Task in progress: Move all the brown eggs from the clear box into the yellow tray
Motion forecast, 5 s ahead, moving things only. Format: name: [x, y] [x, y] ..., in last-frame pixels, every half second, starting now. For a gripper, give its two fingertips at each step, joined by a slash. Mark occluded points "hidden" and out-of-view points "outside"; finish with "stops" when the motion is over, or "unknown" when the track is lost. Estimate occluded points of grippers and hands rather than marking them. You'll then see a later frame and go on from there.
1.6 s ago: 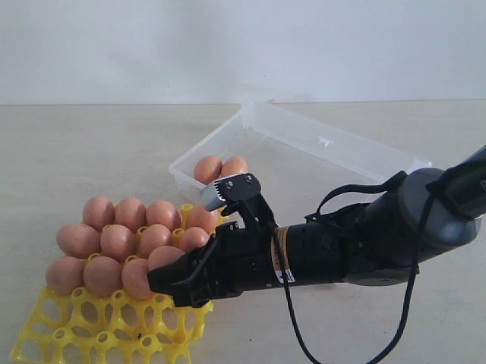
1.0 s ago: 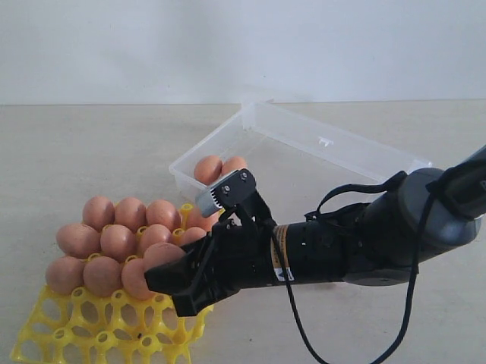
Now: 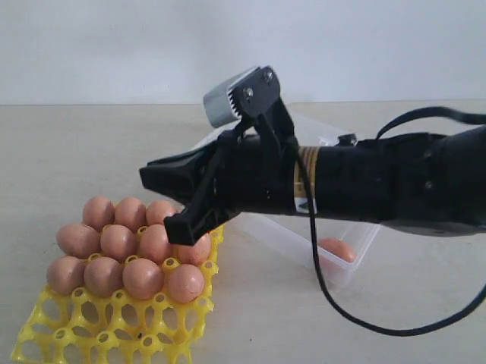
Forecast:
brown egg: hidden hidden [235, 171] [236, 171] [237, 172] [237, 172] [258, 163] [207, 179] [98, 202] [32, 241] [28, 288]
robot's right gripper: [144, 181]/[152, 174] [327, 80]/[327, 80] [266, 171]/[273, 165] [237, 154]/[270, 157] [225, 163]/[256, 174] [226, 160]/[250, 170] [243, 151]/[270, 155] [214, 132]/[247, 122] [54, 176]/[103, 159] outside/[44, 229] [2, 297]/[44, 272]

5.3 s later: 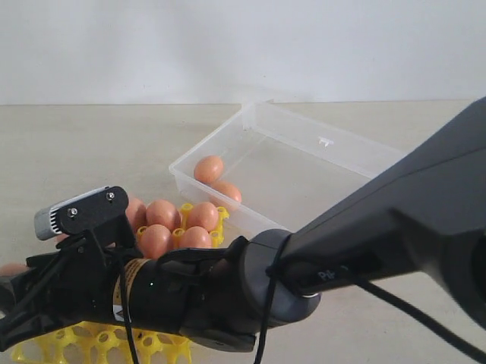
brown egg: [14, 282] [25, 298] [27, 307] [27, 310] [43, 310] [47, 310] stops
robot's right gripper: outside/[30, 266] [0, 305]/[39, 279] [6, 320]/[40, 287] [6, 322]/[38, 286] outside/[43, 278] [22, 256]/[34, 243] [226, 128]/[227, 127] [366, 179]/[366, 179] [308, 179]/[327, 168] [318, 210]/[340, 192] [331, 256]/[351, 237]

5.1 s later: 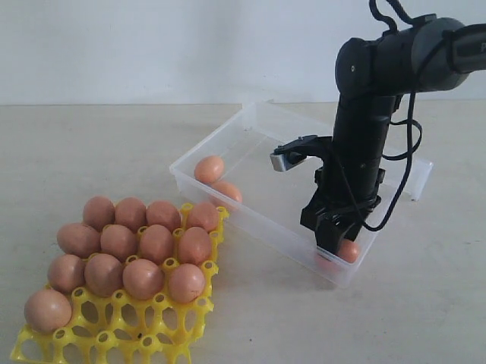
brown egg: [338, 254] [339, 254] [339, 240] [341, 217] [358, 213] [364, 213] [366, 213] [359, 216] [358, 217] [317, 167] [206, 177]
robot's right gripper: [327, 256]/[347, 238] [331, 260]/[351, 241] [326, 245]/[346, 227] [319, 192]/[319, 192] [319, 214]/[348, 195] [324, 212]/[355, 194] [357, 214]/[378, 186] [353, 224]/[375, 198] [339, 230]/[359, 209] [313, 180]/[340, 166] [130, 173]/[171, 151]

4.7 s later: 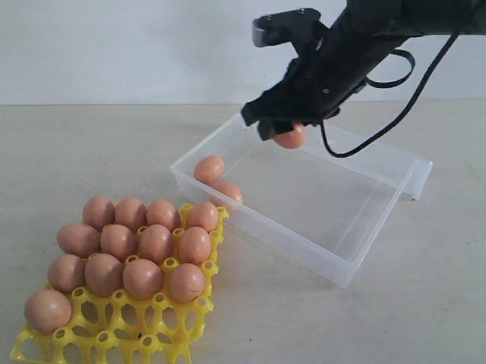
brown egg: [289, 133] [150, 205] [35, 276] [56, 306] [71, 309] [84, 308] [87, 311] hidden [89, 313] stops
robot's right gripper: [260, 135]/[291, 124] [75, 161]/[127, 145] outside/[47, 258] [34, 326]/[75, 296] [43, 326]/[79, 290] [59, 326]/[92, 287] [50, 329]/[92, 282] [41, 316]/[86, 270] [52, 185]/[65, 172] [173, 143]/[173, 143] [309, 125]/[309, 125]

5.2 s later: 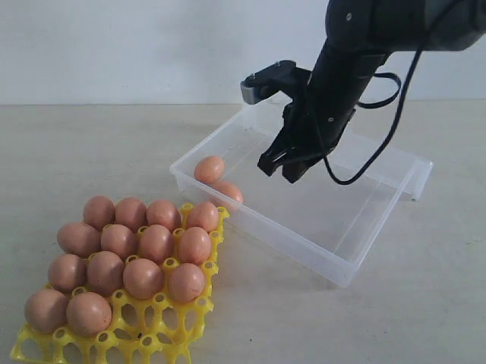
brown egg: [226, 195] [226, 195] [226, 195] [226, 195] [226, 195] [227, 188] [227, 180] [243, 160] [234, 141] [166, 151] [99, 191]
brown egg: [209, 169] [209, 169] [209, 169] [208, 169] [208, 170] [209, 166] [211, 162] [212, 160] [212, 159] [212, 159] hidden
robot's right gripper: [291, 174]/[291, 174] [238, 165]/[238, 165] [228, 180]/[247, 167] [228, 183]/[245, 169] [217, 196]/[235, 185] [218, 200]/[237, 189] [217, 183]/[240, 177] [221, 150]/[245, 144] [235, 142]/[266, 130] [166, 154]/[203, 138] [60, 215]/[100, 187]

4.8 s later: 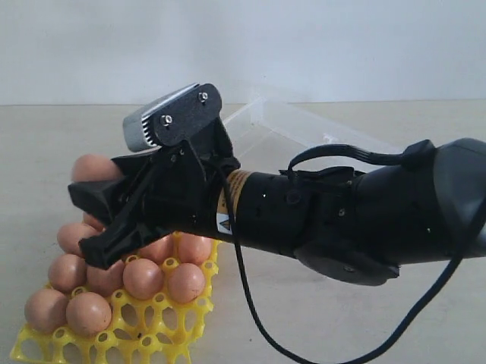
brown egg: [96, 174] [102, 216] [108, 258] [114, 300] [113, 297] hidden hidden [134, 316] stops
robot's right gripper: [76, 193]/[116, 167] [64, 255]/[99, 229] [103, 310]/[130, 275] [103, 321]/[127, 282] [100, 318]/[125, 280] [98, 319]/[126, 279] [179, 147]/[179, 147] [297, 149]/[297, 149] [263, 156]/[263, 156] [256, 162]/[256, 162] [286, 194]/[286, 193]

